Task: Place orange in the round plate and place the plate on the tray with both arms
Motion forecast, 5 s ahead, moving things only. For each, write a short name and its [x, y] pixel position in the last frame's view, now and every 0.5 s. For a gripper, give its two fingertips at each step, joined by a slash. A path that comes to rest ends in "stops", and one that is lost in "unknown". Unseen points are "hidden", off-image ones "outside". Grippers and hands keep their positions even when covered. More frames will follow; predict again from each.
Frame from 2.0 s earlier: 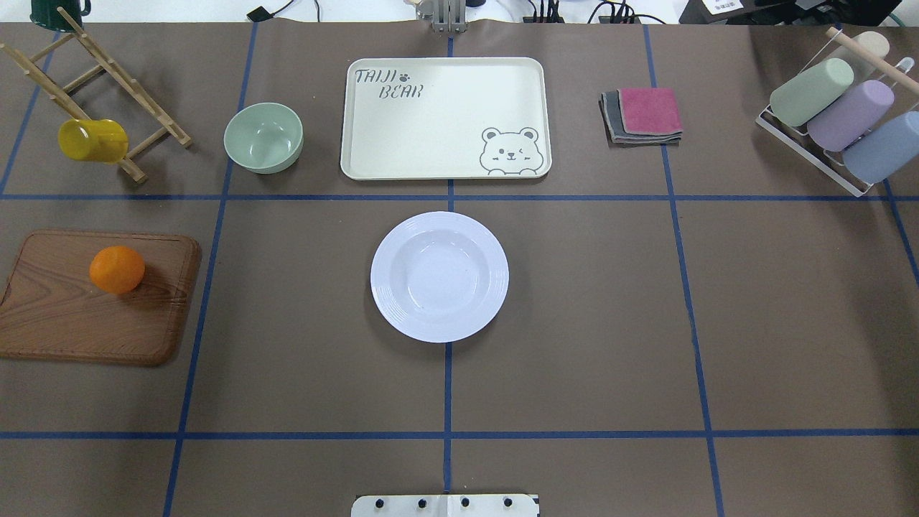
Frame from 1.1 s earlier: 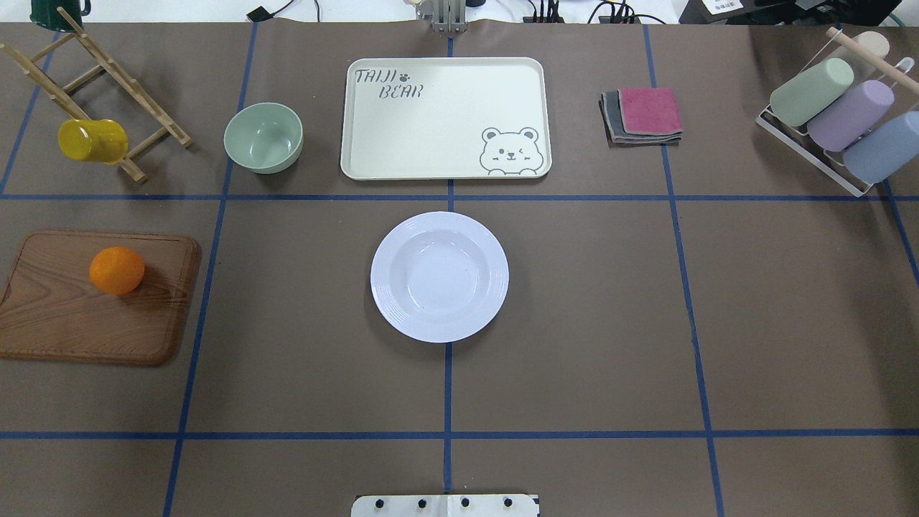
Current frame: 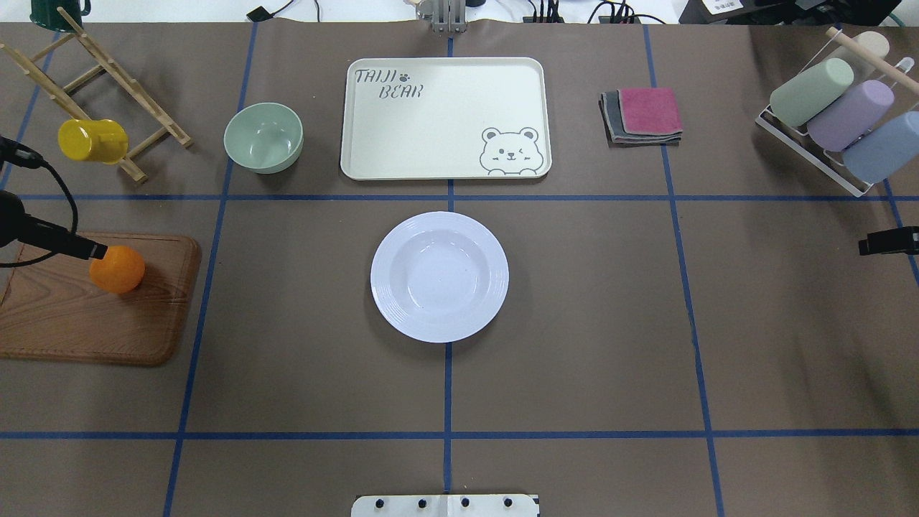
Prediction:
orange: [118, 270] [118, 270] [147, 255] [214, 232] [357, 234] [442, 257] [438, 280] stops
robot's left gripper: [56, 234]/[100, 252] [103, 255]/[144, 273] [128, 257]/[160, 273] [206, 217]/[245, 227] [361, 222]/[406, 224] [423, 251]/[466, 252] [416, 259]/[468, 263] [308, 174]/[366, 187] [56, 98]/[113, 125] outside outside
robot's right gripper: [864, 247]/outside [864, 247]/outside [863, 246]/outside [824, 224]/[878, 219] [760, 214]/[811, 214] [723, 213]/[773, 216] [713, 209]/[763, 213] [679, 187]/[725, 213] [622, 200]/[658, 243] [575, 243]/[605, 290] [519, 297]/[543, 342]

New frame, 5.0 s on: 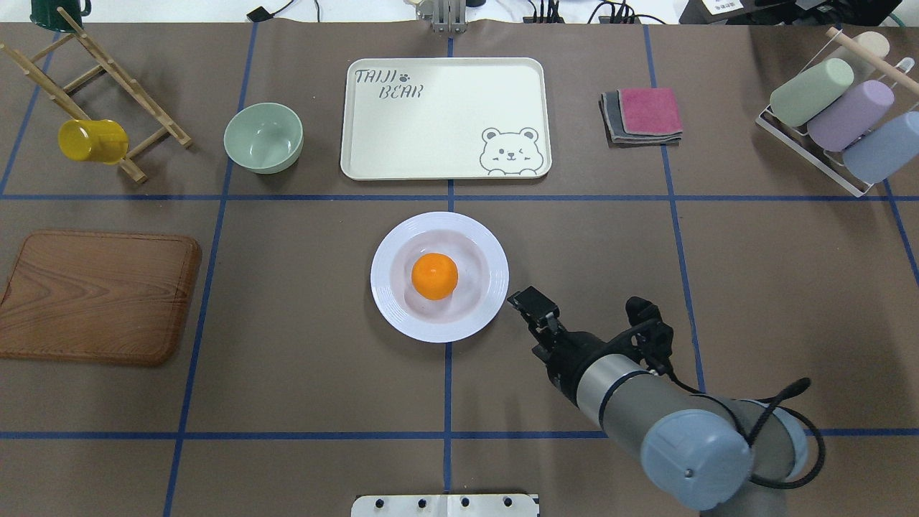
orange: [434, 276] [435, 273] [434, 274] [444, 252] [438, 204] [429, 143] [443, 82] [449, 79] [447, 87] [440, 99] [435, 103]
round white plate: [439, 276] [439, 276] [439, 276] [434, 267] [432, 228] [432, 163] [433, 102] [443, 96] [449, 102] stops
robot's right gripper: [519, 297]/[543, 342] [491, 300]/[508, 342] [483, 290]/[497, 324] [474, 286]/[481, 302] [476, 260]/[477, 263] [480, 174]/[480, 176] [460, 114]/[460, 117] [473, 116]/[474, 119] [489, 134]/[509, 165] [551, 132]/[600, 160] [708, 118]/[770, 124]

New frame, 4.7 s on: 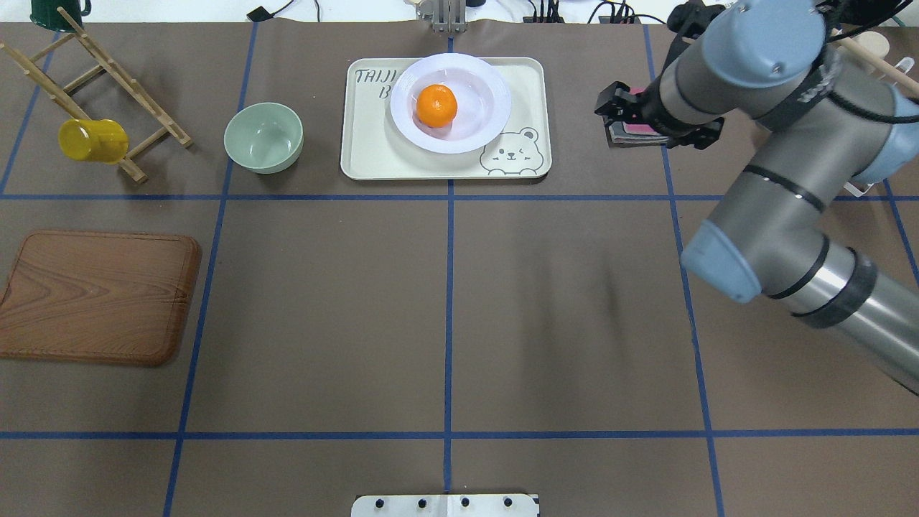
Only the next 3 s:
robot's right gripper: [609, 123]/[665, 143] [798, 126]/[863, 124] outside outside outside outside outside

